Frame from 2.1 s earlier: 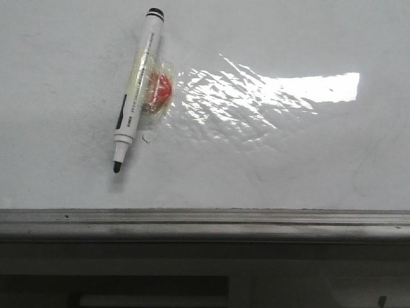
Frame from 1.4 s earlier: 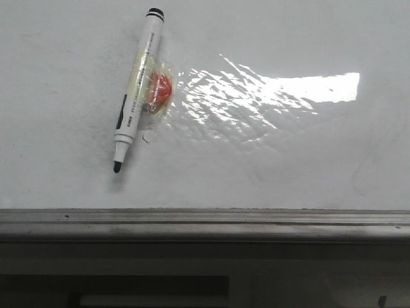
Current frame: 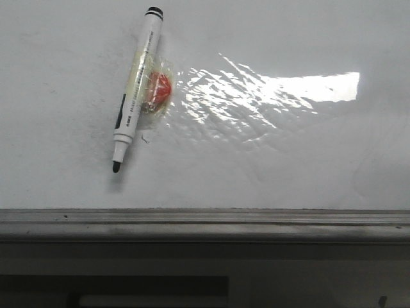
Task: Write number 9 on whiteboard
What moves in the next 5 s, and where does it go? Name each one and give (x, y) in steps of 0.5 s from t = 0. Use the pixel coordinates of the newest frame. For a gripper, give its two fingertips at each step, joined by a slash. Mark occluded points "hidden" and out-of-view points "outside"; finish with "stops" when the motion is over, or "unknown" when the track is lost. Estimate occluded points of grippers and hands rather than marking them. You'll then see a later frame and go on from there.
white marker with taped red magnet: (142, 87) (142, 87) (141, 87) (147, 80) (179, 51) (179, 50) (179, 49) (201, 50) (244, 30) (287, 0) (298, 4)
left gripper: outside outside (146, 112)/(107, 121) (145, 134)/(122, 126) (141, 148)/(122, 101) (142, 146)/(123, 99) (142, 145)/(123, 98) (114, 62)/(93, 39) outside outside outside
right gripper: outside outside outside outside (368, 0)/(381, 0) (270, 29)/(290, 22) (151, 65)/(179, 49) (163, 69)/(184, 52) outside outside outside

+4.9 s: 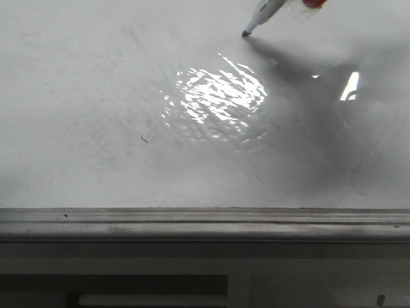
white marker with taped red magnet: (295, 0) (311, 18) (315, 0) (327, 78) (336, 56) (343, 45) (300, 44) (270, 58) (249, 62) (210, 56) (186, 58)
left gripper: outside outside outside outside outside (161, 151)/(147, 112) (248, 173)/(226, 129) (256, 180)/(235, 137) (244, 178)/(224, 142) (216, 131)/(190, 114) (201, 109)/(169, 102)
right gripper: outside (300, 27)/(306, 16) (309, 0)/(314, 0) (311, 97)/(319, 80) (317, 74)/(327, 58) (340, 69)/(319, 33) (296, 71)/(274, 30) (260, 97)/(241, 49) (258, 114)/(235, 56) outside outside

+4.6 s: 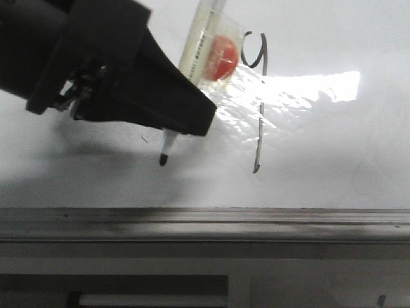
white marker with taped red magnet: (202, 55) (181, 59) (160, 64) (148, 67) stops
left gripper: (211, 122)/(183, 108) (198, 106)/(166, 100) (186, 90)/(149, 93) (161, 70)/(106, 79) (111, 50)/(24, 59) outside outside outside outside outside outside

